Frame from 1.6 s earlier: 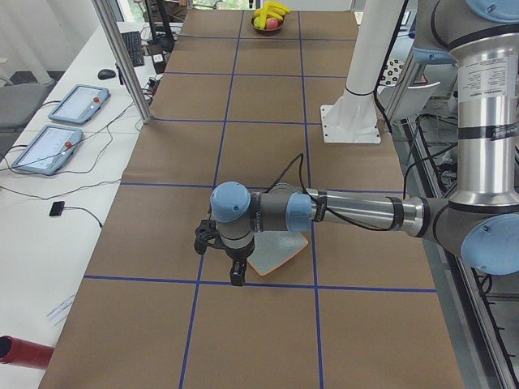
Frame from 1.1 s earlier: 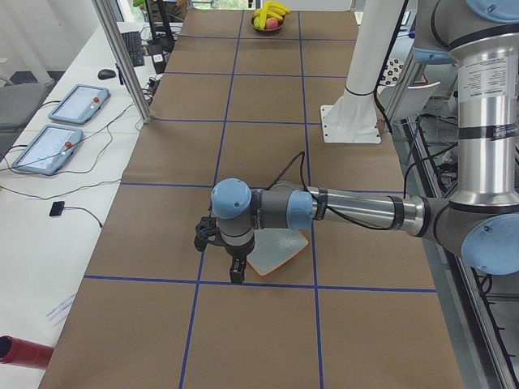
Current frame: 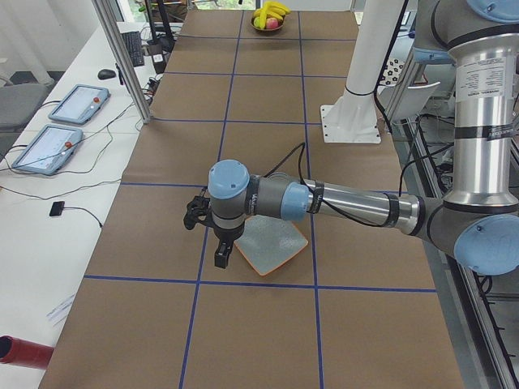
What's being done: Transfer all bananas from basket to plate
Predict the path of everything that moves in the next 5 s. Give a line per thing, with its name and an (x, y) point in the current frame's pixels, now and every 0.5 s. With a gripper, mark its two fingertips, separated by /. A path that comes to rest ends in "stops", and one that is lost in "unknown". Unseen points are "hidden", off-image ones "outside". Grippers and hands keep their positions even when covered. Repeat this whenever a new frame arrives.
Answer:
yellow banana: (264, 15) (264, 15) (264, 15) (264, 15) (264, 15) (264, 15) (264, 14) (264, 14) (257, 11) (248, 7) (240, 6)
robot's left gripper: (224, 264)/(234, 237) (212, 274)/(226, 248) (211, 275)/(226, 250) (211, 276)/(226, 250) (211, 275)/(226, 250) (211, 275)/(226, 249) (211, 274)/(226, 248) (211, 273)/(226, 247) (211, 273)/(225, 247) (211, 273)/(225, 247) (207, 267)/(223, 242)
robot's right gripper: (241, 7)/(236, 0) (253, 8)/(248, 2) (260, 7)/(255, 1) (254, 5)/outside (255, 5)/outside (264, 8)/(257, 1) (269, 13)/(261, 8) (270, 14)/(264, 11) (267, 14)/(263, 11) (261, 9)/(256, 6) (246, 3)/outside

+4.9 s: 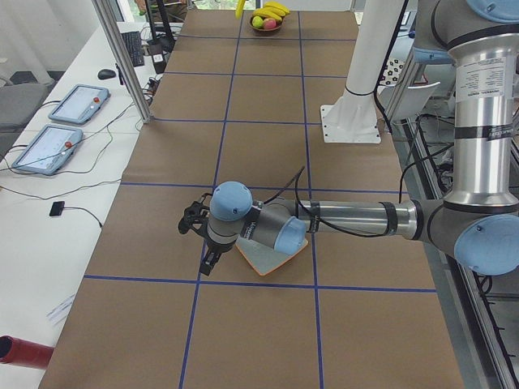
yellow banana: (241, 4) (234, 13) (226, 21) (225, 34) (229, 52) (233, 69) (229, 75) (224, 79) hidden hidden hidden
robot's left gripper: (209, 269)/(224, 244) (196, 250)/(213, 226) (183, 207)/(200, 186) (192, 146)/(202, 123) (210, 111)/(212, 88) (220, 103)/(212, 81) (227, 89)/(215, 69) (229, 84)/(216, 65) (227, 84)/(216, 67) (224, 80)/(218, 71) (224, 81)/(218, 73)
robot's right gripper: (249, 3)/(245, 0) (235, 8)/(232, 5) (231, 21)/(228, 18) (225, 41)/(224, 38) (227, 59)/(225, 57) (231, 72)/(228, 70) (235, 79)/(233, 77) (238, 79)/(235, 78) (240, 78)/(236, 77) (240, 76)/(237, 76) (240, 70)/(234, 70)

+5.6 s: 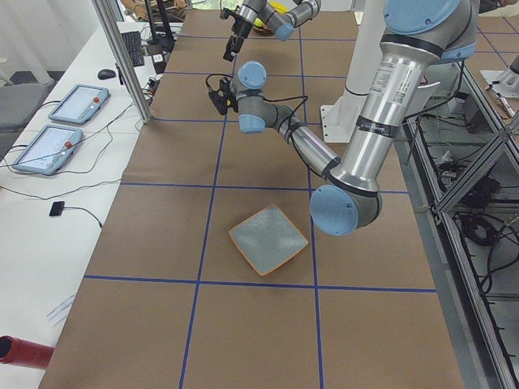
yellow banana: hidden hidden (264, 207) (263, 221) (262, 235) stops
robot's left gripper: (230, 111)/(225, 103) (238, 161)/(235, 153) (250, 201)/(248, 191) (252, 231)/(252, 222) (249, 237)/(251, 222) (242, 232)/(246, 209) (239, 226)/(243, 203) (237, 222)/(242, 199) (236, 219)/(243, 196) stops
robot's right gripper: (229, 60)/(225, 58) (226, 50)/(222, 46) (227, 42)/(223, 37) (233, 37)/(227, 31) (236, 32)/(230, 26) (241, 28)/(235, 21) (252, 16)/(246, 10) (259, 4)/outside (270, 5)/outside (273, 7)/(273, 1) (272, 7)/(273, 1)

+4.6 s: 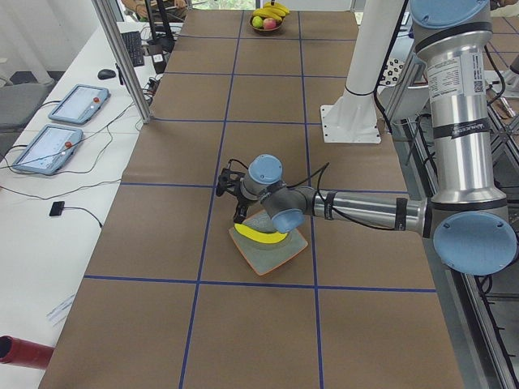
yellow banana: (277, 7) (277, 7) (277, 7) (276, 7) (276, 6) (276, 5) (276, 2) (277, 0) hidden hidden (230, 23)
robot's left gripper: (236, 218)/(243, 195) (235, 217)/(242, 194) (235, 217)/(242, 195) (234, 216)/(242, 194) (233, 215)/(241, 193) (233, 214)/(241, 192) (233, 215)/(241, 193) (233, 215)/(240, 193) (225, 201)/(233, 179) (214, 160)/(222, 139) (219, 126)/(226, 104)
robot's right gripper: (273, 7)/(273, 1) (273, 7)/(273, 1) (273, 8)/(274, 2) (271, 10)/(272, 4) (272, 11)/(273, 5) (273, 10)/(274, 7) (270, 6)/(270, 3) outside outside (235, 9)/(236, 8) (223, 23)/(225, 23)

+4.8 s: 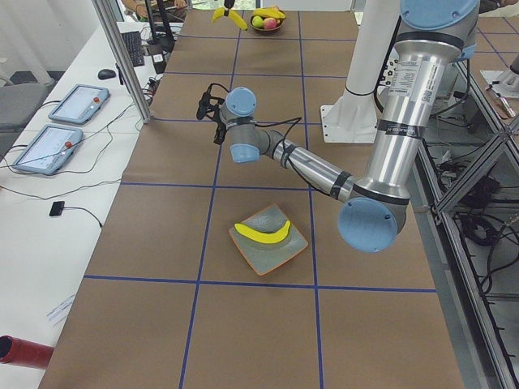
yellow banana: (230, 16) (230, 30) (230, 45) (232, 57) (239, 63) (246, 69) (248, 69) (248, 83) (249, 102) (249, 121) (250, 162)
robot's left gripper: (216, 140)/(224, 118) (223, 109)/(229, 87) (239, 90)/(246, 68) (259, 86)/(267, 65) (264, 85)/(273, 64) (264, 85)/(273, 65) (272, 82)/(279, 65) (276, 78)/(280, 71) (276, 85)/(279, 78) (275, 118)/(278, 111) (273, 171)/(276, 163)
robot's right gripper: (227, 17)/(229, 17) (221, 33)/(223, 34) (228, 49)/(230, 50) (237, 61)/(238, 63) (248, 69)/(249, 70) (253, 70)/(254, 72) (253, 69)/(253, 71) (252, 68)/(253, 70) (244, 58)/(245, 63) (230, 51)/(233, 53) (226, 47)/(229, 44)

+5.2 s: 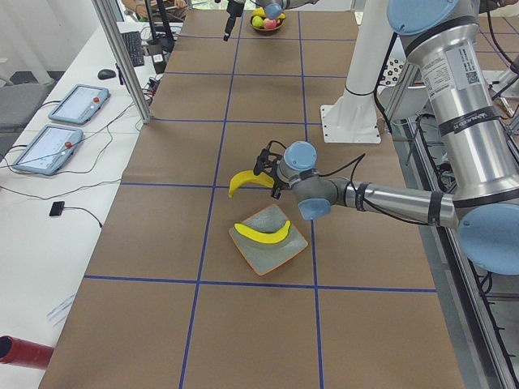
yellow banana: (250, 180) (255, 203) (260, 226) (265, 242) stops
robot's left gripper: (274, 189)/(278, 181) (272, 238)/(277, 231) (274, 255)/(279, 247) (270, 259)/(284, 239) (265, 244)/(279, 224) (261, 238)/(275, 218) (259, 235)/(273, 216) (255, 231)/(270, 212) (252, 227)/(267, 209) (249, 225)/(265, 206) (249, 224)/(264, 206)
robot's right gripper: (226, 43)/(228, 39) (234, 27)/(234, 21) (240, 17)/(238, 12) (240, 16)/(239, 10) (244, 11)/(241, 5) (253, 10)/(250, 4) (257, 11)/(254, 2) (258, 16)/(255, 8) (261, 16)/(259, 7) stops

